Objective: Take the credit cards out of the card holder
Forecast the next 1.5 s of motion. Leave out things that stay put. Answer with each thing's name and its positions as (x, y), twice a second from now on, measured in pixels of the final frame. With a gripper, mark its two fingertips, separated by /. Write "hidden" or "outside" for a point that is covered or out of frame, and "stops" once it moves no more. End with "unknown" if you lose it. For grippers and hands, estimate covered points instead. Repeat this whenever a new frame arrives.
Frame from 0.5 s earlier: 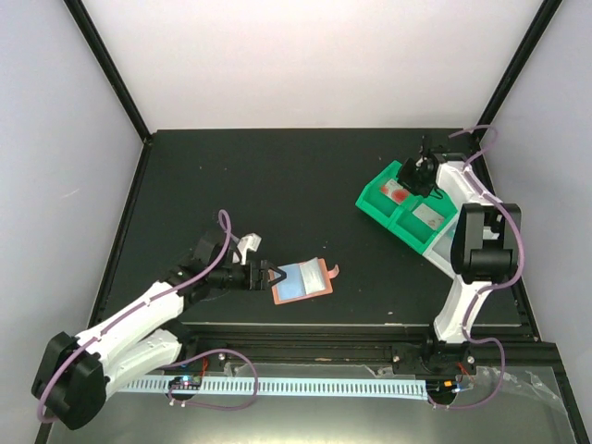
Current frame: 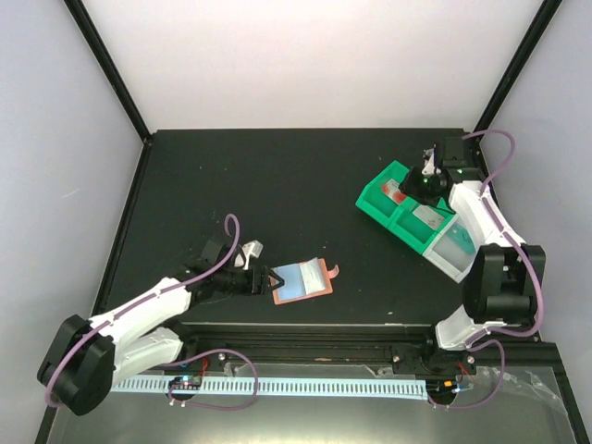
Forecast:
left gripper: (284, 281)/(283, 285) (264, 265)/(263, 270) (244, 250)/(242, 255) (235, 248)/(233, 254)
right gripper: (399, 187)/(401, 191) (396, 206)/(397, 211) (394, 225)/(393, 230) (394, 237)/(391, 241)

